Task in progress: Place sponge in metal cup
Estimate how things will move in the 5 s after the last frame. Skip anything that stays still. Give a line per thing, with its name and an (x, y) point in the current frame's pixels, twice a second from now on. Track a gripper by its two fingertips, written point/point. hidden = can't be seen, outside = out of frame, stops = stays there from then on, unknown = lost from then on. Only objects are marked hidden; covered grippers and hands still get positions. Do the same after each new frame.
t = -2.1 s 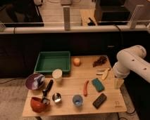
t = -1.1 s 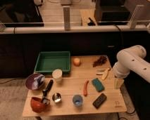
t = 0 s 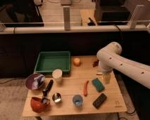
robot's right gripper: (106, 82)/(98, 67) (104, 80)/(96, 66) (103, 80)/(94, 66) (102, 81)/(93, 67) (101, 82)/(92, 69) (100, 83)/(90, 71) (98, 84)/(89, 71) (97, 84)/(88, 72) (96, 85)/(88, 73) (96, 86)/(88, 74) (96, 87)/(88, 75)

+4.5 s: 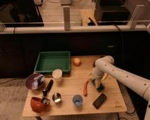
green sponge: (98, 85) (98, 85) (98, 85) (98, 85) (98, 84) (97, 84) (94, 84) (91, 86) (89, 86) (87, 86) (86, 86)
robot's right gripper: (96, 86)/(88, 74) (96, 87)/(88, 75) (94, 85)/(89, 78) (92, 81)/(92, 80) (92, 81)/(91, 80) (91, 80)/(91, 79) (88, 79)/(87, 78) (87, 83)/(84, 79) (82, 82)/(81, 81) (80, 82)/(79, 81) (80, 82)/(79, 81)

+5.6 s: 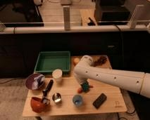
green sponge: (84, 86) (85, 85) (85, 84) (84, 83) (83, 82) (82, 81) stops
red sausage: (85, 88) (85, 88) (84, 88) (84, 87) (83, 86) (82, 85) stops
robot's right gripper: (79, 82)/(77, 80) (82, 83)/(75, 78) (80, 81)/(77, 79) (81, 81)/(76, 77) (83, 81)/(75, 75) (78, 78)/(77, 77) (80, 78)/(76, 75) (81, 79)/(76, 75) (86, 82)/(75, 72) (86, 83)/(75, 73) (87, 84)/(76, 75)

